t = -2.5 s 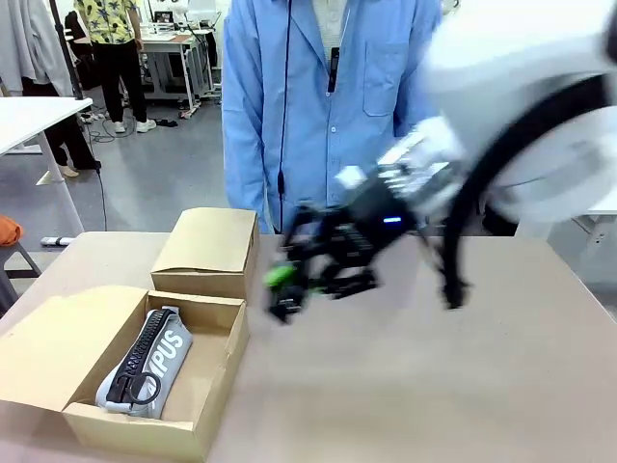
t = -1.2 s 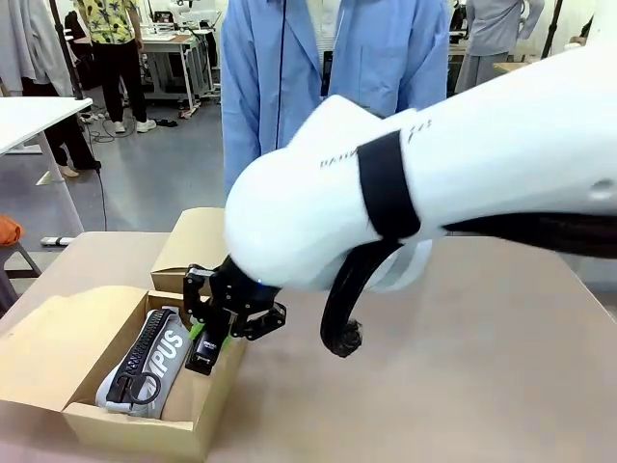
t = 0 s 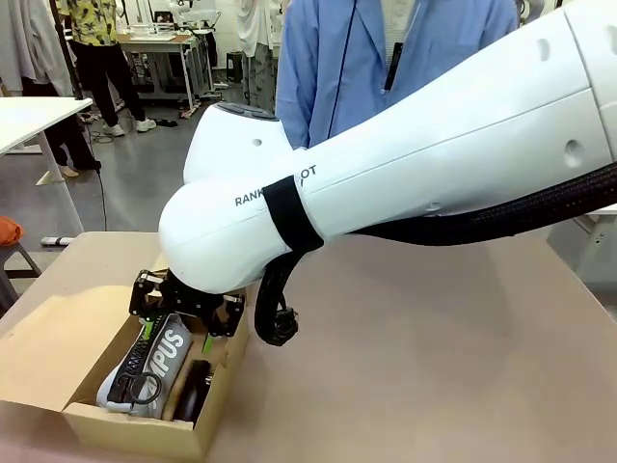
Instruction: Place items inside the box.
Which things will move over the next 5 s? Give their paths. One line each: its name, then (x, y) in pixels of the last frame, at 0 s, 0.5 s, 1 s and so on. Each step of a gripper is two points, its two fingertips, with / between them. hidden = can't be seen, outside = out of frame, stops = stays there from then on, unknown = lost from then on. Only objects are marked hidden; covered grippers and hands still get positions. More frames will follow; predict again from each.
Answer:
robot's right gripper: (202, 350)/(152, 337) (219, 336)/(161, 315) (348, 311)/(311, 262) (414, 339)/(385, 286) (420, 322)/(394, 267) (558, 244)/(566, 177) outside stops

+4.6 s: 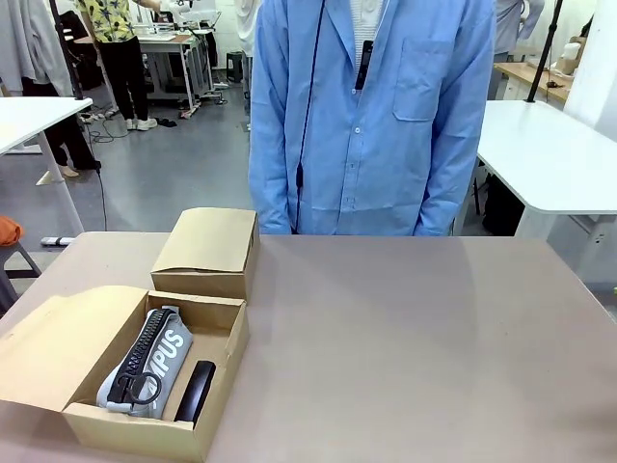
robot's left gripper: outside outside outside outside outside outside/(7, 258) outside/(13, 290) outside/(15, 308) outside/(25, 323) outside/(17, 326) (8, 371)/(34, 331)

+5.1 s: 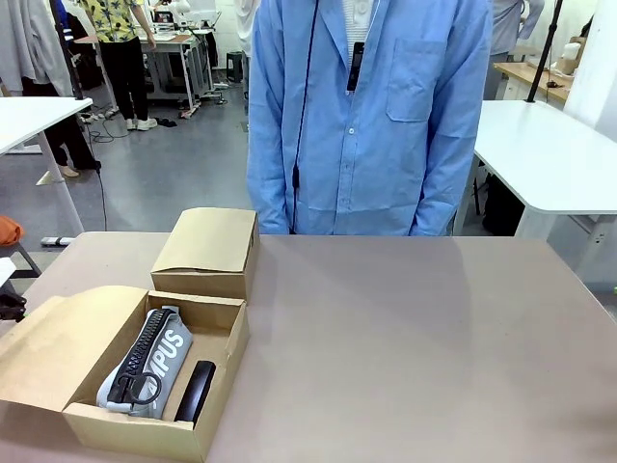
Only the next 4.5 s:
cardboard box with hinged lid: (129, 371) (127, 363) (125, 354) (138, 350) (155, 356) (156, 369) (157, 374) (156, 368) stops
robot's left gripper: (14, 370)/(39, 331) (36, 354)/(59, 317) (29, 304)/(47, 270) (65, 275)/(85, 234) (131, 301)/(154, 262) (135, 357)/(165, 317) (137, 357)/(165, 316) (45, 319)/(90, 279) (14, 316)/(30, 312) (13, 307)/(29, 302)

